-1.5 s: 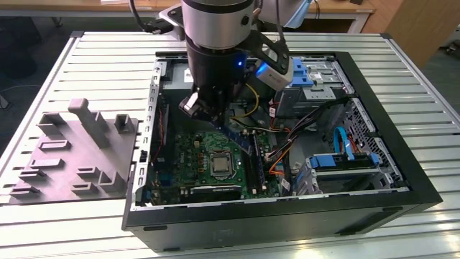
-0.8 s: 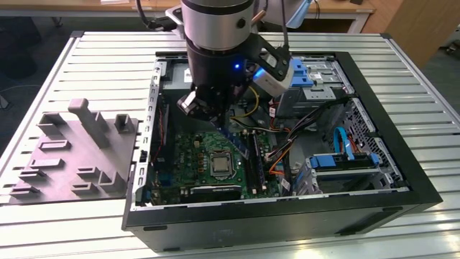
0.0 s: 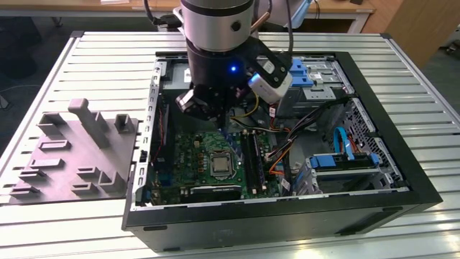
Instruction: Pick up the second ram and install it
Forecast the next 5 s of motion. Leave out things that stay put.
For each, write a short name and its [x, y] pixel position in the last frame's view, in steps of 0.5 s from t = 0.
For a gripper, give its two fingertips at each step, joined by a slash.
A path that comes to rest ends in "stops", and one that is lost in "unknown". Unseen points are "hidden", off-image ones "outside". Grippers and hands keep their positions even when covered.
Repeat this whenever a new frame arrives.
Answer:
dark blue RAM stick: [222, 128] [222, 128] [222, 128] [222, 129] [221, 129] [221, 129] [221, 129] [223, 129] [226, 129] [231, 129] [235, 129]
gripper: [223, 133]/[223, 133] [224, 133]/[223, 134] [224, 134]/[224, 134] [225, 135]/[224, 135] [225, 135]/[224, 135] [226, 136]/[225, 136] [226, 136]/[225, 136] [227, 136]/[226, 136] [232, 136]/[231, 136] [236, 136]/[235, 136] [240, 136]/[239, 136]

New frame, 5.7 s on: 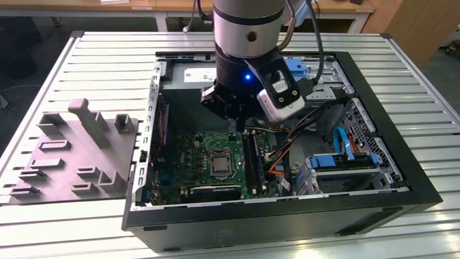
dark blue RAM stick: [240, 129] [244, 130] [247, 130] [248, 131] [249, 131] [249, 132] [250, 132] [251, 133] [251, 136] stops
gripper: [245, 137]/[244, 137] [249, 137]/[248, 137] [252, 137]/[251, 137] [254, 137]/[253, 137] [254, 138]/[253, 138] [254, 138]/[253, 138] [255, 139]/[254, 139] [256, 141]/[255, 141] [256, 143]/[255, 143] stops

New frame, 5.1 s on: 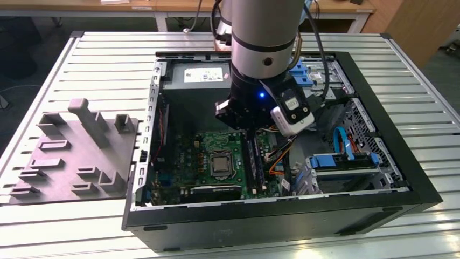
dark blue RAM stick: [251, 139] [250, 140] [250, 141] [250, 142] [250, 143] [251, 143] [251, 144] [251, 145] [251, 146] stops
gripper: [255, 146]/[254, 146] [255, 147]/[254, 147] [255, 149]/[254, 149] [255, 149]/[254, 149] [254, 150]/[254, 150] [255, 150]/[254, 150] [256, 151]/[255, 151] [256, 152]/[255, 152] [256, 153]/[255, 153] stops

